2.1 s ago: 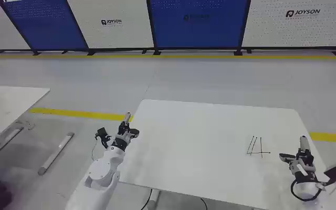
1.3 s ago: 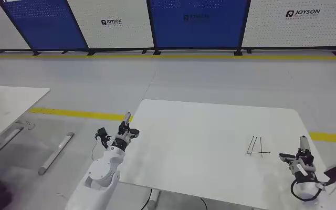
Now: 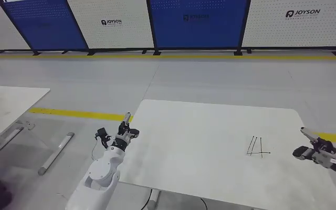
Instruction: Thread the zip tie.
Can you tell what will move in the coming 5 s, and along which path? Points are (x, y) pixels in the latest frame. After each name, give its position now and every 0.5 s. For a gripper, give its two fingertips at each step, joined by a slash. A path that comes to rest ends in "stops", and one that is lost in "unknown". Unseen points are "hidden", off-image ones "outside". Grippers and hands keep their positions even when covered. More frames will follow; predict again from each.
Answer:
robot's right gripper: (302, 128)/(294, 150) (275, 131)/(275, 153) (274, 135)/(274, 156) (279, 146)/(277, 165) (284, 145)/(284, 163) (275, 138)/(280, 156) (268, 138)/(274, 156) (266, 143)/(276, 158) (268, 148)/(273, 157) (266, 148)/(270, 155) (266, 150)/(269, 155)

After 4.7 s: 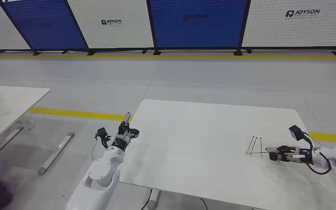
black zip tie: (259, 153) (259, 153) (265, 152) (271, 152) (273, 152) (252, 140) (238, 133) (237, 133) (230, 133) (220, 133) (208, 130)
robot's left gripper: (135, 130)/(129, 112) (135, 130)/(129, 112) (135, 130)/(129, 112) (135, 130)/(129, 112) (135, 129)/(129, 112) (135, 130)/(129, 112) (135, 129)/(129, 112) (157, 133)/(154, 116) (163, 136)/(162, 118) (178, 136)/(179, 118) (178, 138)/(180, 120)
robot's right gripper: (266, 149)/(270, 155) (267, 150)/(270, 154) (269, 153)/(269, 153) (280, 149)/(280, 150) (286, 152)/(286, 153) (265, 137)/(265, 137) (247, 133)/(247, 133) (247, 133)/(247, 133) (242, 133)/(242, 133) (223, 134)/(223, 135) (216, 130)/(216, 130)

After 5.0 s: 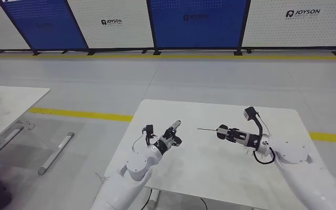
black zip tie: (208, 130) (201, 131) (196, 132) (193, 134) stops
robot's left gripper: (178, 138)/(180, 120) (182, 140)/(180, 121) (189, 143)/(186, 127) (194, 142)/(191, 126) (195, 140)/(192, 124) (195, 133)/(194, 123) (195, 131)/(195, 127) (196, 131)/(196, 131) (196, 132)/(196, 132) (196, 138)/(195, 129) (196, 132)/(196, 132)
robot's right gripper: (216, 130)/(216, 130) (207, 132)/(207, 132) (201, 135)/(201, 135) stops

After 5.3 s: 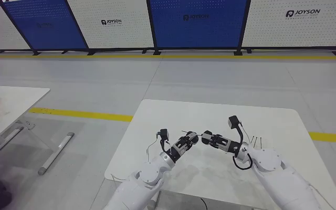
black zip tie: (192, 133) (191, 134) (184, 133) (185, 135) (187, 134) (186, 129) (183, 125) (180, 125) (178, 124) (189, 129) (190, 135)
robot's left gripper: (196, 132)/(196, 132) (195, 132)/(195, 132) (188, 131)/(188, 131) (189, 133)/(189, 133) (191, 134)/(191, 134) (191, 127)/(191, 127) (187, 122)/(187, 122) (185, 122)/(185, 122) (179, 120)/(179, 120) (196, 129)/(196, 129) (194, 133)/(194, 133)
robot's right gripper: (201, 135)/(201, 135) (204, 132)/(205, 140) (222, 132)/(218, 143) (224, 138)/(230, 147) (226, 141)/(237, 150) stops

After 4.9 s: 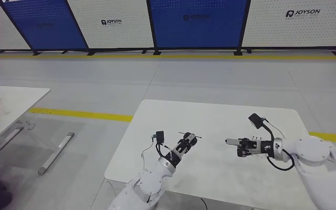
robot's right gripper: (226, 141)/(237, 150) (226, 141)/(237, 150) (227, 144)/(241, 150) (245, 137)/(268, 144) (250, 137)/(272, 147) (249, 136)/(272, 147) (245, 129)/(272, 140) (241, 133)/(268, 142) (241, 139)/(266, 143) (238, 140)/(262, 141) (245, 140)/(262, 143)

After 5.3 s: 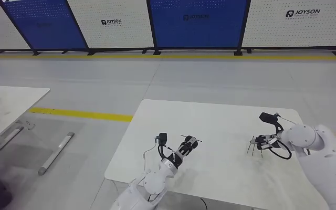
black zip tie: (254, 146) (254, 146) (254, 146) (254, 146) (254, 146) (254, 146) (254, 146) (254, 146) (256, 144) (259, 142) (262, 141)
robot's right gripper: (249, 142)/(257, 144) (253, 143)/(260, 145) (252, 144)/(259, 146) (251, 144)/(258, 146) (250, 144)/(257, 146) (249, 144)/(256, 146) (252, 144)/(253, 144) (252, 144)/(252, 144) (256, 144)/(257, 144) (262, 143)/(262, 143) (261, 141)/(261, 141)

